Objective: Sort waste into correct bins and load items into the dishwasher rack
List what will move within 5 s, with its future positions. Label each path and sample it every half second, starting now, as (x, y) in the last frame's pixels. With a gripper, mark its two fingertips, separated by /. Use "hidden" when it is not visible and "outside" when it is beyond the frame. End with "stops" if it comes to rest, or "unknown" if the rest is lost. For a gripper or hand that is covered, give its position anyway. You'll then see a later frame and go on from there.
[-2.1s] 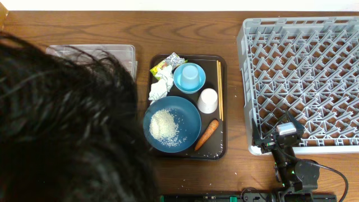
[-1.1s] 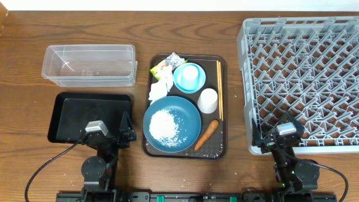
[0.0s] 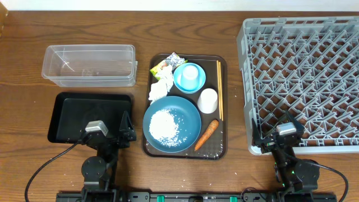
robot's left gripper: (99, 117)/(126, 113) (99, 117)/(126, 113) (99, 117)/(126, 113) (99, 117)/(126, 113) (100, 117)/(126, 112) (133, 113)/(145, 118) (130, 128)/(151, 126) (142, 122)/(164, 116) (165, 128)/(194, 130) (173, 119)/(199, 123) (181, 126)/(204, 133)

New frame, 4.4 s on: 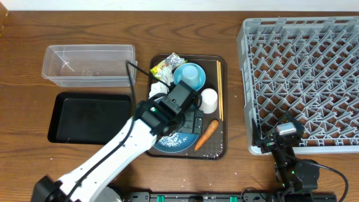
dark blue plate: (172, 124) (172, 124) (171, 124) (171, 124) (171, 124) (168, 123) (168, 120) (164, 114) (140, 99) (118, 95) (113, 95)
pile of white rice: (164, 126) (163, 126) (163, 126) (163, 126) (162, 125) (160, 124) (161, 121) (158, 115) (136, 102) (119, 106) (113, 107)
robot's left gripper: (171, 119)/(199, 122) (180, 126)/(204, 132) (180, 125)/(202, 131) (184, 126)/(203, 132) (186, 128)/(199, 132) (193, 131)/(196, 131) (193, 130)/(193, 130) (193, 122)/(193, 122) (166, 100)/(167, 100) (140, 86)/(140, 86) (127, 82)/(128, 82)

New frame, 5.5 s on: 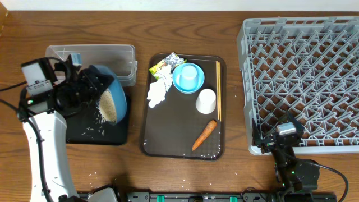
dark blue plate: (108, 94) (103, 97) (101, 97) (93, 97) (92, 98) (93, 99) (90, 99) (94, 107) (108, 110) (122, 113) (136, 116)
pile of white rice: (107, 108) (100, 118) (98, 122) stops
robot's left gripper: (111, 78)/(111, 78) (100, 80)/(101, 79) (95, 80)/(95, 80) (85, 80)/(85, 80) (84, 81)/(84, 81) (83, 81)/(83, 81) (76, 83)/(76, 83) (76, 87)/(76, 86) (78, 90)/(78, 90) (107, 97)/(107, 97) (155, 110)/(155, 110)

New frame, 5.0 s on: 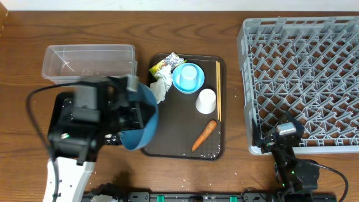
dark blue plate: (136, 116) (159, 118) (163, 121) (177, 122) (176, 123) stops
robot's left gripper: (155, 110)/(155, 110) (184, 113)/(184, 113) (190, 119)/(191, 119) (190, 119)/(200, 120) (184, 113)/(201, 115) (151, 97)/(177, 94) (146, 88)/(171, 82) (160, 104)/(186, 103) (188, 96)/(214, 106) (139, 87)/(169, 87) (78, 107)/(106, 93)

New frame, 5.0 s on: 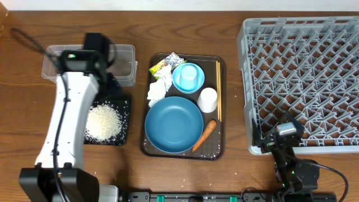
pinkish-white cup: (208, 100) (208, 100) (208, 100) (208, 100) (208, 100) (208, 100) (208, 100) (208, 100) (211, 94) (215, 88) (267, 92)
robot's left gripper: (78, 107)/(106, 93) (79, 116)/(102, 95) (61, 128)/(75, 101) stops
robot's right gripper: (253, 119)/(284, 112) (253, 119)/(284, 112) (245, 122)/(274, 110) (234, 158)/(246, 126) (236, 129)/(251, 104) (209, 89)/(234, 79) (192, 94)/(216, 84) (197, 96)/(223, 91) (202, 97)/(218, 95) (214, 79)/(231, 78) (329, 60)/(348, 70)

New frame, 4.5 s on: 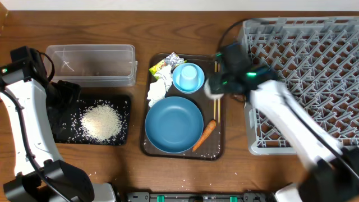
pinkish-white cup: (215, 88) (267, 92) (318, 97) (349, 99) (349, 99) (349, 99) (349, 99) (349, 99) hidden (349, 99) (350, 100)
light blue cup: (188, 76) (188, 76) (188, 76) (188, 76) (188, 76) (188, 76) (188, 76) hidden hidden (339, 74) (336, 78)
robot's right gripper: (214, 79)/(231, 78) (329, 60)/(348, 70) outside (357, 74)/outside (243, 50)/(267, 53) (179, 71)/(204, 66) (181, 74)/(200, 71) (183, 70)/(196, 68) (283, 19)/(300, 24) (351, 53)/outside (341, 46)/outside

